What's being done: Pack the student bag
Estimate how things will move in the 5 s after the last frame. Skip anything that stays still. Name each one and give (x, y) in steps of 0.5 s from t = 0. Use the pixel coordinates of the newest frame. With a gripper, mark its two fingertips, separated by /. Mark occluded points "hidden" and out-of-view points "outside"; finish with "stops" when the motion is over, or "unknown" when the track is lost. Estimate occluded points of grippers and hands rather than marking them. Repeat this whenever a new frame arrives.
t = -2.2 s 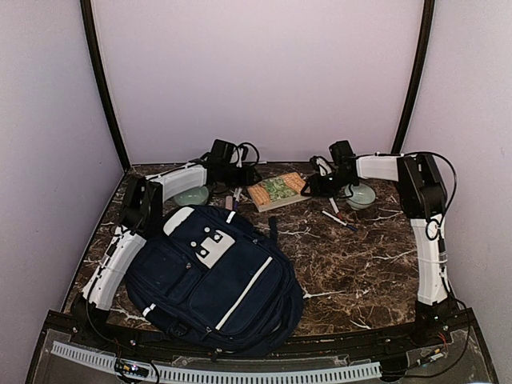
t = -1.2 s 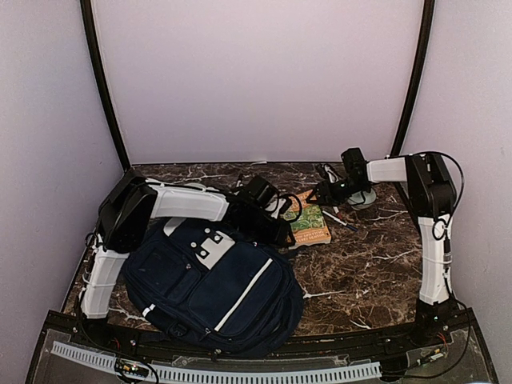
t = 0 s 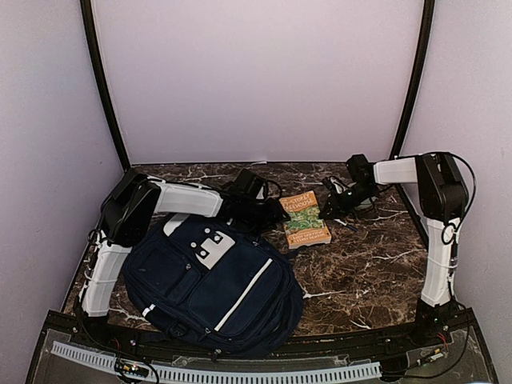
orange paperback book: (305, 219) (306, 221) (305, 219) (301, 210) (297, 191) (295, 183) (297, 183) (299, 184) (313, 187) (338, 187) (340, 192)
robot's left gripper: (276, 228)/(290, 220) (281, 228)/(294, 217) (290, 224)/(300, 214) (292, 222)/(296, 218) (290, 182)/(294, 180) (288, 192)/(291, 191) (291, 187)/(293, 186) (290, 187)/(292, 186) (278, 195)/(288, 193) (280, 262)/(290, 267) (283, 285)/(294, 291)
robot's right gripper: (320, 218)/(322, 218) (321, 218)/(321, 218) (319, 220)/(319, 220) (313, 219)/(316, 220) (320, 193)/(327, 189) (320, 179)/(319, 173) (312, 182)/(309, 183) (312, 172)/(309, 174) (326, 172)/(326, 174) (348, 177)/(350, 177) (348, 182)/(351, 183)

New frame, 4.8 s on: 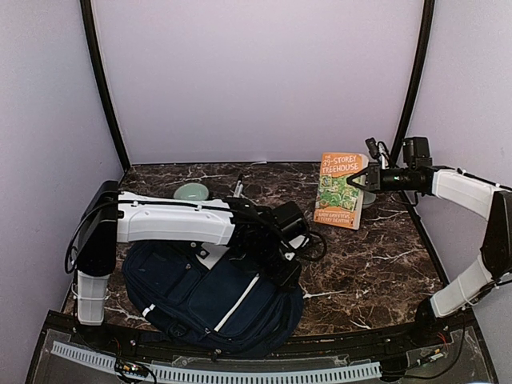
orange paperback book: (341, 190) (340, 192) (340, 191) (341, 186) (328, 208) (297, 259) (274, 280) (260, 290) stops
robot's left gripper: (285, 283)/(295, 289) (280, 288)/(293, 295) (275, 296)/(280, 298) (274, 271)/(277, 272) (251, 237)/(254, 239) (238, 234)/(240, 235) (227, 233)/(229, 234) (230, 235)/(232, 236) (230, 235)/(232, 236) (227, 235)/(229, 236) (239, 243)/(240, 244)
robot's right gripper: (348, 180)/(351, 181) (348, 182)/(350, 183) (348, 181)/(350, 182) (352, 166)/(353, 167) (339, 193)/(339, 193) (303, 248)/(303, 248) (268, 272)/(269, 273) (256, 276)/(258, 276) (264, 275)/(270, 270) (286, 277)/(288, 266) (314, 295)/(310, 275)

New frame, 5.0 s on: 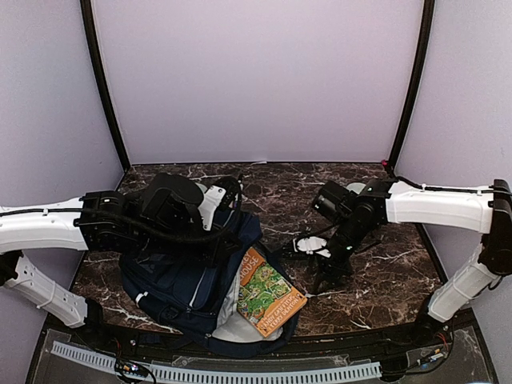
orange paperback book: (262, 290) (258, 290) (241, 287) (224, 282) hidden hidden hidden hidden hidden hidden hidden
navy blue backpack: (208, 278) (208, 278) (208, 278) (208, 278) (209, 279) (210, 280) (211, 280) (212, 279) (221, 282) (257, 284) (277, 279)
robot's left gripper: (238, 242)/(240, 243) (239, 242)/(241, 243) (239, 243)/(241, 244) (242, 242)/(244, 243) (243, 244)/(245, 245) (256, 259)/(258, 259) (261, 264)/(285, 278) (139, 271)/(165, 258) (151, 291)/(177, 279) (205, 274)/(230, 271) (237, 253)/(260, 255)
robot's right gripper: (314, 293)/(310, 274) (312, 307)/(304, 280) (282, 290)/(280, 264) (256, 279)/(260, 254) (255, 278)/(265, 256) (307, 263)/(315, 241) (293, 216)/(302, 199) (259, 251)/(266, 241) (265, 265)/(265, 264) (311, 279)/(311, 279) (331, 285)/(331, 285)

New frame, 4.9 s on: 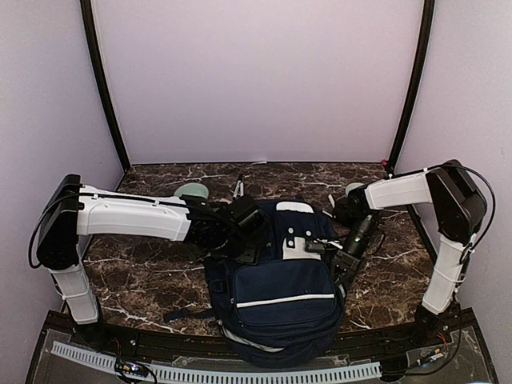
navy blue backpack: (276, 281) (284, 263) (282, 260) stops
robot's left gripper: (236, 254)/(259, 257) (246, 236)/(268, 239) (224, 251)/(245, 258) (214, 300)/(227, 311) (217, 305)/(230, 320) (233, 310)/(240, 321) (228, 320)/(230, 323) (238, 332)/(239, 335) (261, 342)/(262, 345) (286, 341)/(286, 344) (292, 318)/(290, 334)
robot's right gripper: (331, 287)/(331, 286) (334, 267)/(334, 266) (334, 243)/(338, 239) (326, 236)/(330, 228) (281, 257)/(281, 250) (267, 260)/(267, 257) (266, 261)/(267, 258) (262, 260)/(264, 258) (260, 259)/(262, 258) (258, 258)/(260, 257) (278, 248)/(279, 246)

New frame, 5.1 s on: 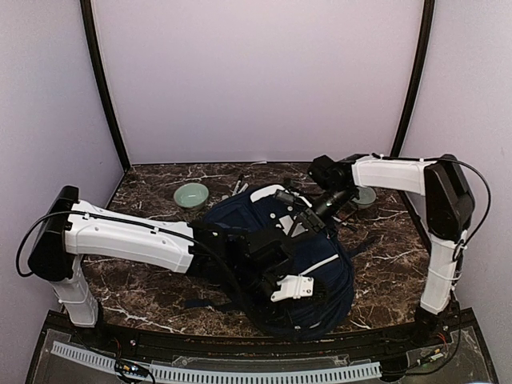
navy blue backpack: (279, 259) (278, 259) (278, 259) (285, 254) (290, 249) (292, 242) stops
robot's left gripper: (291, 308)/(289, 325) (285, 320)/(283, 335) (284, 324)/(282, 334) (299, 325)/(299, 326) (345, 296)/(345, 297) (357, 270)/(358, 270) (359, 263)/(359, 264) (360, 262)/(360, 263) (357, 262)/(357, 263) stops
robot's right gripper: (286, 243)/(288, 241) (324, 235)/(325, 226) (330, 235)/(332, 226) (345, 229)/(349, 219) (367, 227)/(372, 217) (372, 241)/(377, 231) (371, 258)/(374, 248) (365, 257)/(367, 248) (366, 260)/(369, 251) (364, 258)/(367, 249) (368, 250)/(368, 250)

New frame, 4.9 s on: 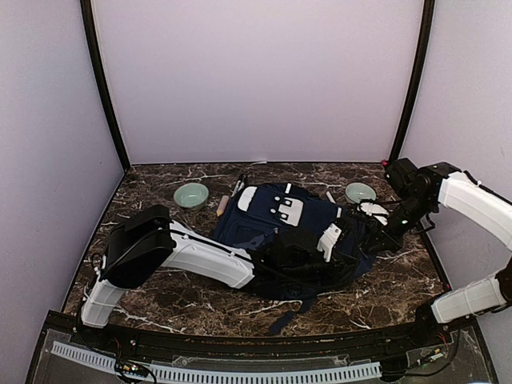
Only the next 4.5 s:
robot's left gripper: (356, 260)/(356, 261) (355, 257)/(356, 257) (355, 258)/(355, 258) (353, 260)/(354, 260) (347, 260)/(348, 261) (346, 264)/(346, 265) (345, 264)/(346, 264) (347, 262)/(348, 263) (346, 268)/(347, 268) (325, 290)/(325, 291)
robot's right gripper: (366, 251)/(366, 251) (369, 253)/(372, 243) (361, 255)/(364, 247) (360, 254)/(360, 253) (374, 249)/(374, 249) (367, 243)/(369, 236) (360, 257)/(362, 251) (355, 260)/(357, 256) (362, 261)/(362, 261) (374, 266)/(374, 266)

